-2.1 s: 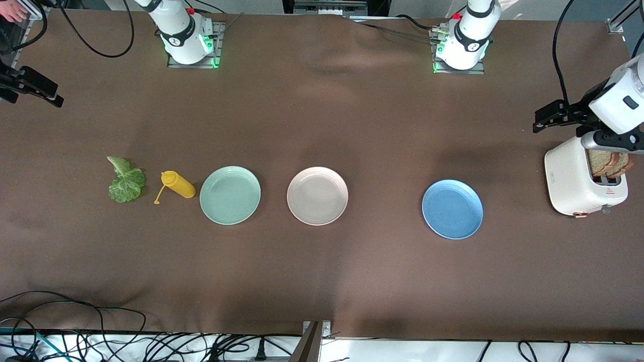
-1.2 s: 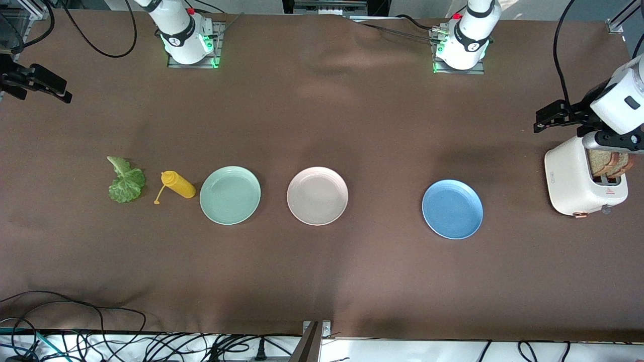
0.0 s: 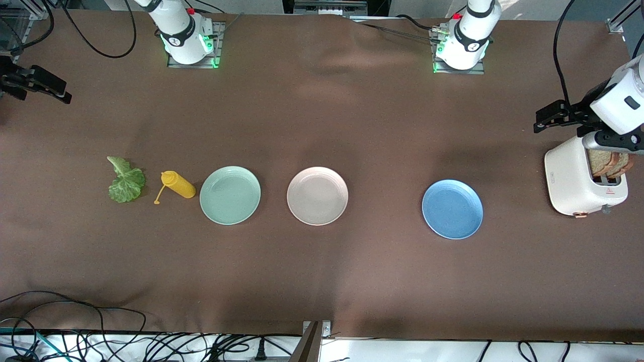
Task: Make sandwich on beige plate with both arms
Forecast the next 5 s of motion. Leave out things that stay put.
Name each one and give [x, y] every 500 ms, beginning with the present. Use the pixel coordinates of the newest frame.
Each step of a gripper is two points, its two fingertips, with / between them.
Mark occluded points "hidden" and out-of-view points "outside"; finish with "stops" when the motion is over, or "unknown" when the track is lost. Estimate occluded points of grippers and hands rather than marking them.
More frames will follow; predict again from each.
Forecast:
robot's left gripper: [536, 129]/[576, 133] [536, 129]/[576, 133] [536, 129]/[576, 133] [536, 129]/[575, 133] [536, 129]/[575, 133] [536, 130]/[576, 134] [535, 131]/[574, 135] [538, 134]/[577, 138] [582, 139]/[620, 143] [596, 147]/[631, 150] [598, 152]/[630, 156]

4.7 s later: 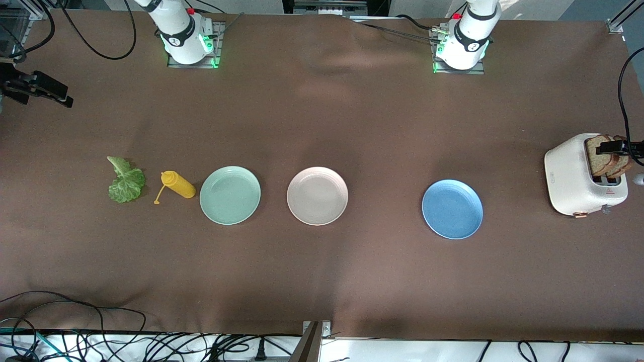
bread slice: [602, 158] [602, 158] [602, 158] [602, 158] [601, 156] [598, 153] [583, 151] [512, 176] [431, 206] [371, 219] [338, 213]
robot's left gripper: [599, 151]/[633, 155] [596, 153]/[628, 157] [594, 151]/[626, 155] [590, 150]/[620, 154] [596, 151]/[608, 153] [607, 147]/[612, 148] [604, 140]/[607, 141] [525, 160]/[527, 160] [444, 198]/[446, 198] [379, 211]/[380, 210] [341, 207]/[342, 206]

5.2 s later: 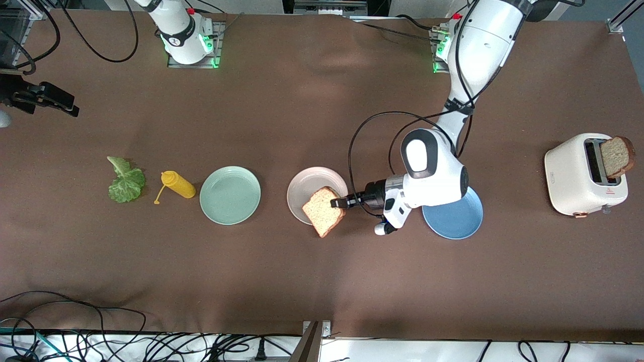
robot's left gripper: [331, 203]/[332, 203] [324, 199]/[326, 199] [324, 205]/[337, 198] [357, 220]/[372, 211] [403, 219]/[422, 213] [463, 203]/[490, 201] [506, 175]/[539, 173] [525, 154]/[561, 152] [525, 141]/[562, 139] [542, 138]/[580, 135] [548, 133]/[588, 130]
robot's right gripper: [35, 110]/[75, 113] [34, 110]/[75, 113] [34, 110]/[75, 113] [34, 110]/[75, 113] [34, 111]/[75, 114] [42, 124]/[80, 127] [64, 167]/[98, 168] [100, 194]/[128, 187] [106, 190]/[131, 180] [115, 184]/[129, 178] [119, 181]/[123, 180]

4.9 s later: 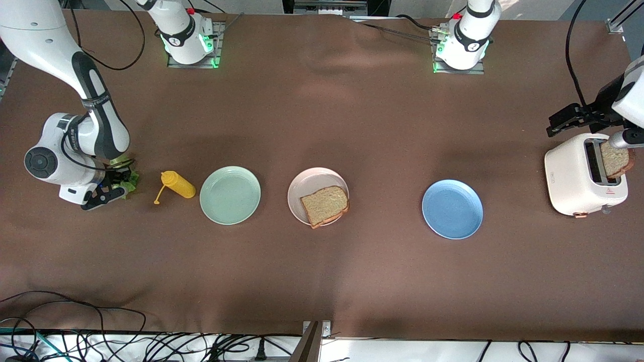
green lettuce leaf: [123, 178] [127, 179] [132, 181] [143, 183] [212, 191] [270, 197] [309, 203] [317, 206] [322, 213] stops
robot's left gripper: [549, 133]/[589, 130] [553, 133]/[592, 129] [560, 133]/[600, 129] [562, 133]/[601, 129] [563, 133]/[602, 129] [568, 134]/[607, 128] [566, 134]/[605, 128] stops
robot's right gripper: [119, 182]/[124, 180] [97, 177]/[99, 176] [89, 179]/[92, 179] [142, 188]/[144, 189] [204, 197]/[206, 198] [270, 201]/[272, 203] [310, 203]/[312, 204] [310, 200]/[320, 208] [302, 196]/[322, 212] [287, 199]/[309, 215] [246, 190]/[276, 201]

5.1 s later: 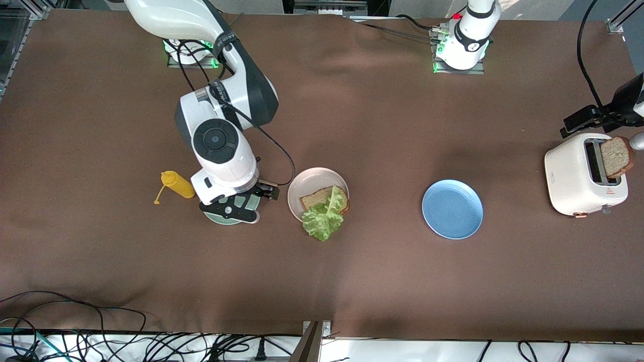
yellow mustard bottle: [178, 184] [178, 184] [178, 184] [178, 184] [178, 184] [178, 184] [178, 184] [178, 184] [177, 186] [192, 189] [223, 192]
robot's right gripper: [236, 190]/[267, 198] [209, 180]/[244, 181] [160, 167]/[197, 156] [105, 183]/[131, 162] [115, 183]/[125, 156] [151, 195]/[154, 168] [174, 196]/[177, 169] [183, 193]/[184, 169] [186, 191]/[187, 182] [191, 190]/[191, 186] [234, 196]/[235, 193]

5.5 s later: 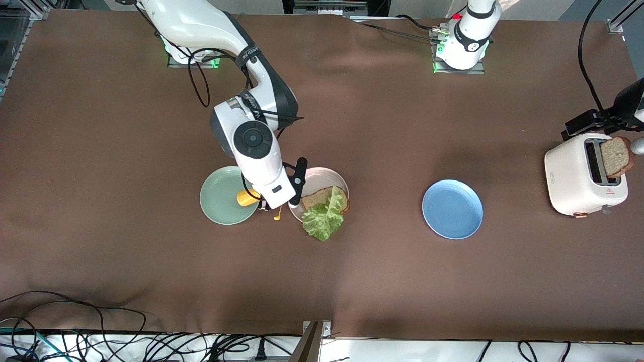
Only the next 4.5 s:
yellow mustard bottle: [255, 195] [239, 196] [255, 191] [242, 193] [235, 189] [224, 184] [187, 181] [179, 183] stops
robot's left gripper: [564, 136]/[602, 131] [567, 137]/[605, 131] [566, 137]/[605, 131] [567, 137]/[605, 131] [567, 137]/[605, 131] [569, 141]/[606, 134] [610, 140]/outside [632, 144]/outside [613, 153]/[642, 157] [616, 157]/[626, 159]
robot's right gripper: [270, 199]/[270, 196] [251, 199]/[251, 197] [266, 194]/[266, 191] [256, 196]/[256, 194] [246, 190]/[246, 188] [227, 184]/[227, 181] [193, 179]/[192, 177] [188, 179]/[187, 177] [190, 181]/[187, 174] [173, 191]/[163, 167]

